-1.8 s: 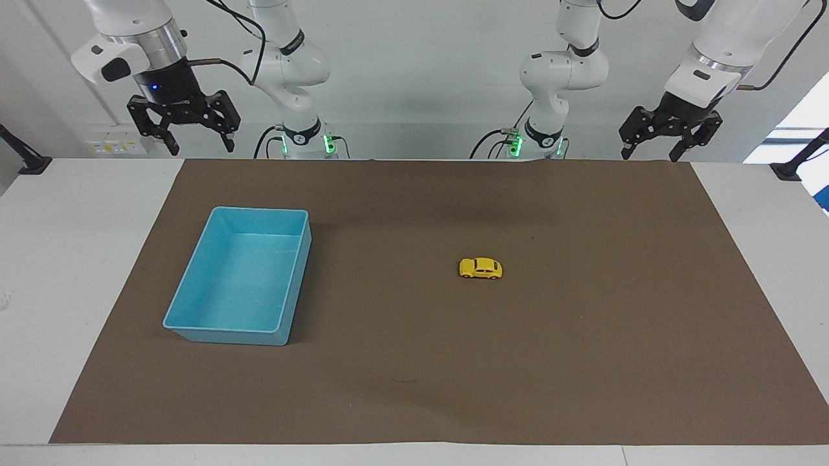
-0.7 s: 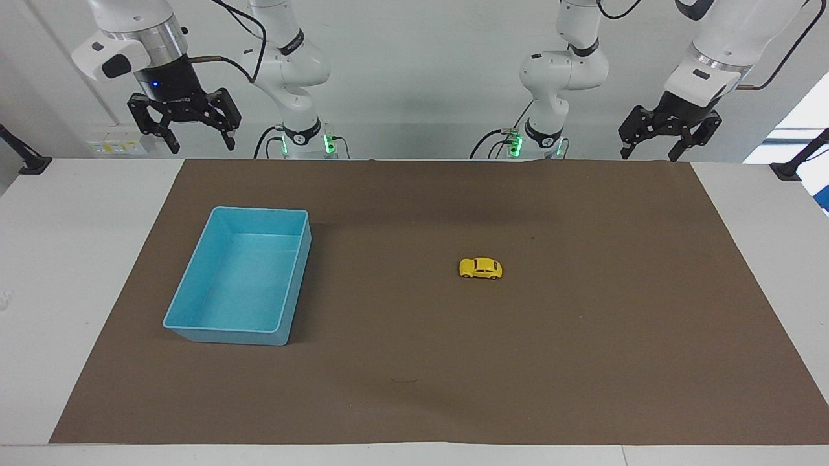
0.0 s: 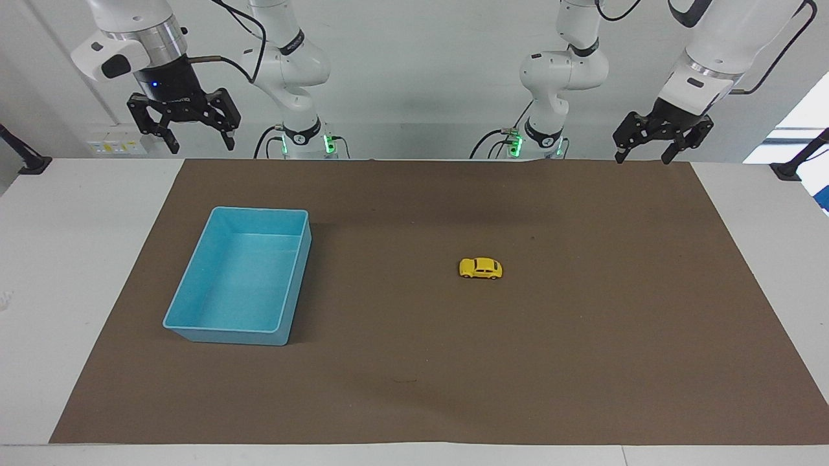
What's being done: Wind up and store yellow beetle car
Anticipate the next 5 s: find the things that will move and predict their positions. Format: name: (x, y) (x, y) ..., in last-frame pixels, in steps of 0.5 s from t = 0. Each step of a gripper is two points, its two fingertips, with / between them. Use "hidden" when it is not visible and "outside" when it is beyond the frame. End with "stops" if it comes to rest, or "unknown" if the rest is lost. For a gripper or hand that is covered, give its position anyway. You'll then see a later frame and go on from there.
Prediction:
yellow toy beetle car: (481, 268) (481, 268) (481, 268) (481, 268) (481, 268) (481, 268) (481, 268) (481, 268) (481, 267) (485, 266) (499, 269)
robot's left gripper: (621, 160)/(664, 160) (593, 180)/(631, 173) (576, 196)/(602, 177) (552, 212)/(568, 187) (527, 234)/(530, 203) (495, 263)/(491, 232) (487, 274)/(481, 244) (479, 278)/(473, 248) (477, 272)/(474, 258) (479, 273)/(476, 259) (497, 277)/(494, 263)

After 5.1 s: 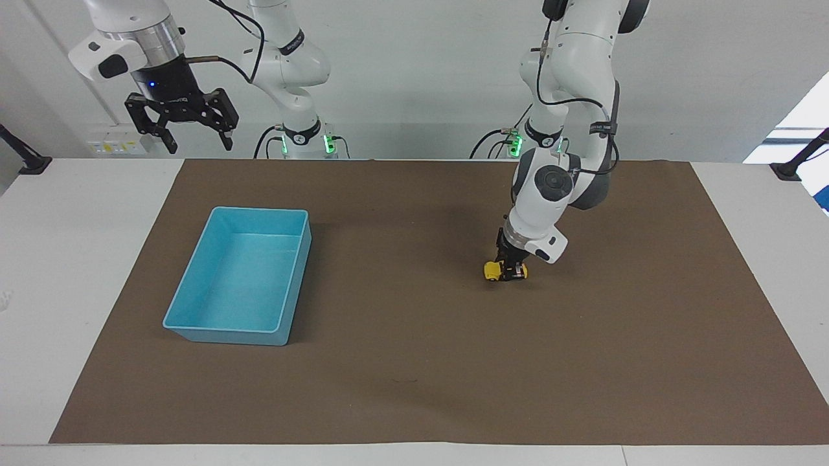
yellow toy beetle car: (505, 271) (522, 272) (516, 271) (448, 271) (332, 272) stops
robot's left gripper: (504, 278)/(500, 264) (519, 280)/(515, 265) (529, 285)/(521, 260) (553, 278)/(539, 247) (561, 278)/(546, 247) (588, 269)/(578, 238) (588, 257)/(590, 229) (599, 237)/(617, 215) (608, 203)/(644, 196) (621, 163)/(664, 163) (625, 143)/(669, 144)
robot's right gripper: (176, 150)/(227, 147) (176, 150)/(227, 147) (176, 150)/(227, 147) (176, 150)/(227, 147) (176, 150)/(228, 147) (176, 150)/(227, 147) (186, 152)/(238, 143) (209, 160)/(253, 138) (228, 176)/(258, 145) (254, 205)/(275, 170) (273, 221)/(289, 185)

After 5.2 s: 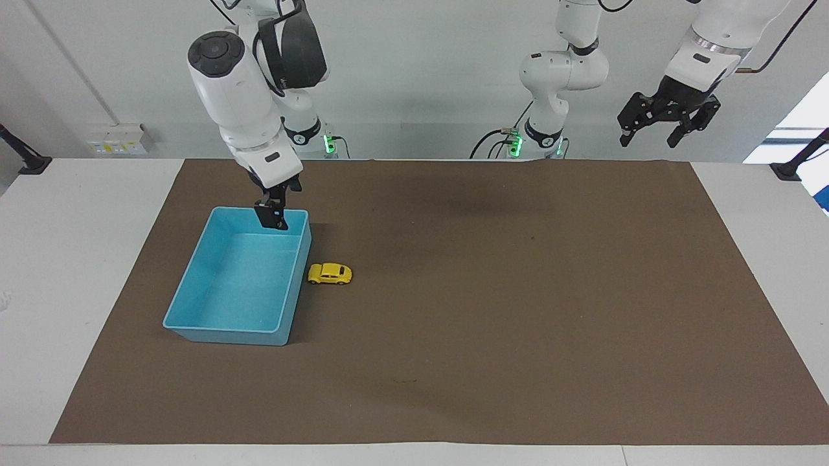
robot's right gripper: (282, 227)/(295, 191) (292, 240)/(302, 205) (305, 255)/(313, 221) (315, 274)/(322, 241) (327, 287)/(332, 255) (333, 287)/(337, 256) (332, 287)/(335, 257) (330, 286)/(331, 264) (331, 285)/(332, 270) (335, 284)/(336, 269) (323, 273)/(325, 257)

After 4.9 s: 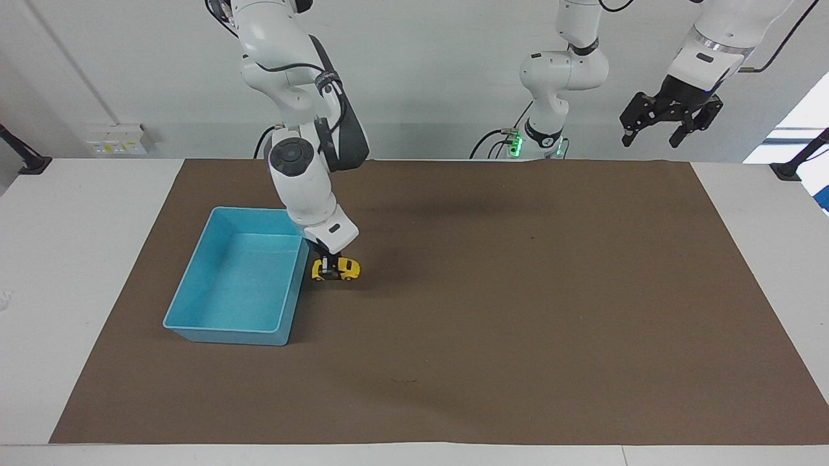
yellow toy beetle car: (335, 269) (297, 254) (259, 250) (251, 250) (249, 253) (252, 259) (254, 263) stops
robot's right gripper: (335, 277)/(336, 262) (293, 263)/(298, 246) (257, 259)/(261, 242) (249, 258)/(253, 243) (247, 262)/(250, 247) (249, 267)/(252, 253) (253, 271)/(256, 256) (250, 276)/(255, 247) (247, 279)/(253, 249) (229, 278)/(238, 245) (225, 276)/(241, 243)

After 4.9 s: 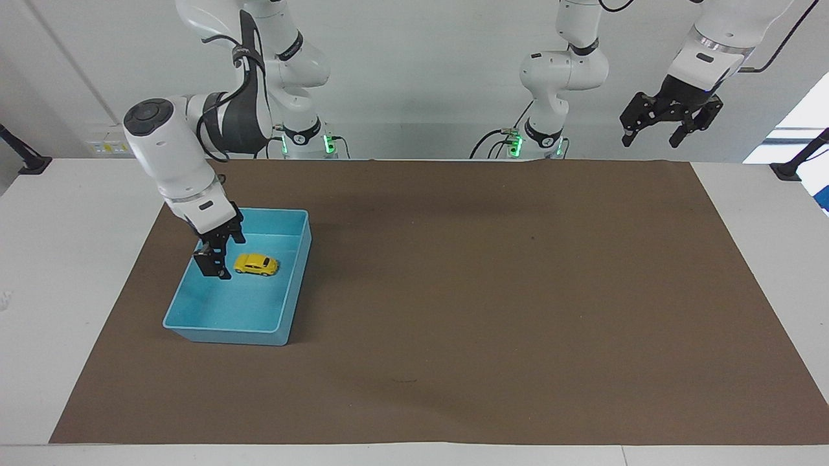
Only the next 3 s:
robot's right gripper: (226, 277)/(240, 244) (225, 259)/(248, 226) (202, 229)/(237, 200) (196, 214)/(239, 190) (185, 196)/(233, 181) (188, 186)/(237, 177) (181, 171)/(229, 168)

